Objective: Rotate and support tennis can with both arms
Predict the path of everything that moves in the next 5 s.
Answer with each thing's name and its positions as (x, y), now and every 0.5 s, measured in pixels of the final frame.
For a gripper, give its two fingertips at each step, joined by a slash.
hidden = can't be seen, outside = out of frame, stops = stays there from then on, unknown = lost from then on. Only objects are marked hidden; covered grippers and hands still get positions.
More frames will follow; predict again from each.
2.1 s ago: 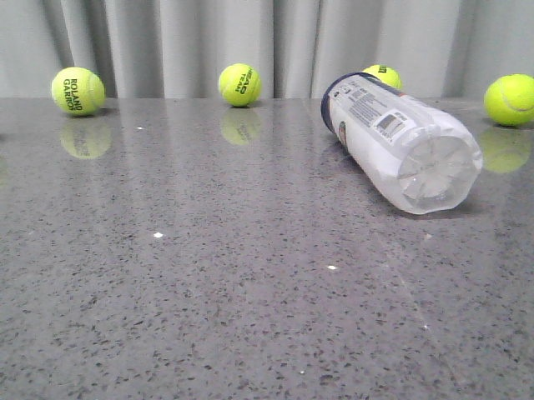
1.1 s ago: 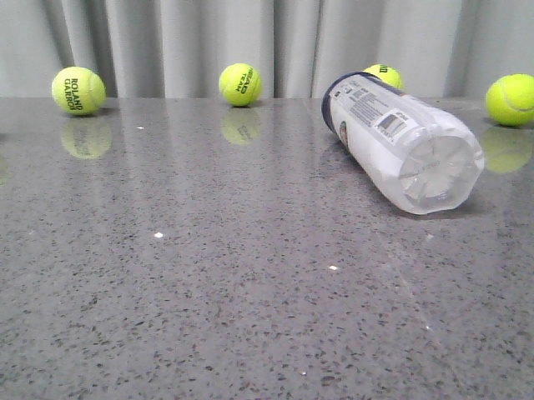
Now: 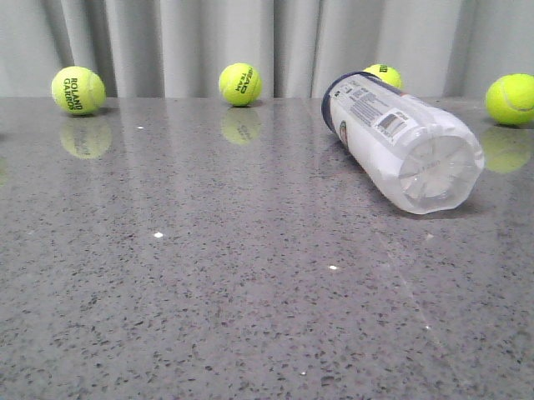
white tennis ball can: (400, 143) (400, 143) (400, 143) (400, 143) (404, 144) (400, 132) (391, 112) (303, 65) (257, 79) (268, 130) (263, 127)
robot's right gripper: outside outside outside (410, 13)/(480, 24) (350, 100)/(413, 110) (338, 139)/(398, 148) (336, 127)/(387, 134) (261, 67)/(287, 53) (238, 110)/(239, 84) (252, 156)/(244, 130) (246, 153)/(242, 126)

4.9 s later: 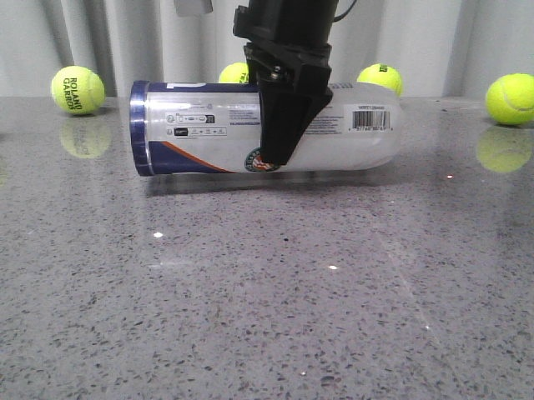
white tennis ball can: (264, 128) (260, 129) (259, 136) stops
robot's right gripper: (247, 153)/(242, 127) (241, 154)/(240, 121) (243, 150)/(241, 118) (218, 86)/(241, 64) (268, 37)/(327, 29) (376, 34)/(395, 33) (489, 5)/(489, 5) outside outside stops

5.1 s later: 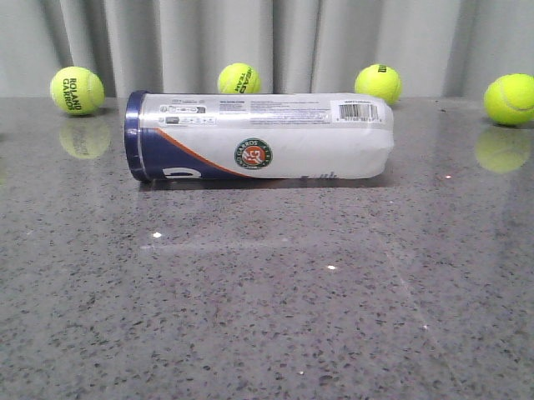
white tennis ball can: (259, 137) (259, 137) (259, 137) (259, 138) (259, 137) (264, 137) (283, 134) (285, 120) (247, 47) (192, 0) (137, 11)
robot's left gripper: outside outside outside/(27, 37) (64, 100)/(109, 68) (113, 134)/(143, 87) (143, 121)/(166, 72) (169, 120)/(180, 85) (179, 87)/(180, 82) outside outside outside

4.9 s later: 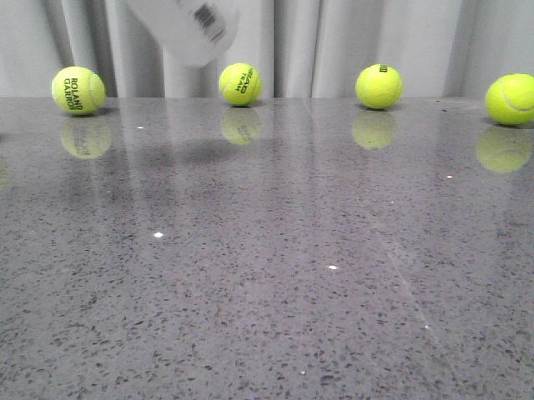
white tennis ball can: (142, 0) (119, 54) (145, 57) (171, 61) (196, 60) (214, 56) (222, 55) stops

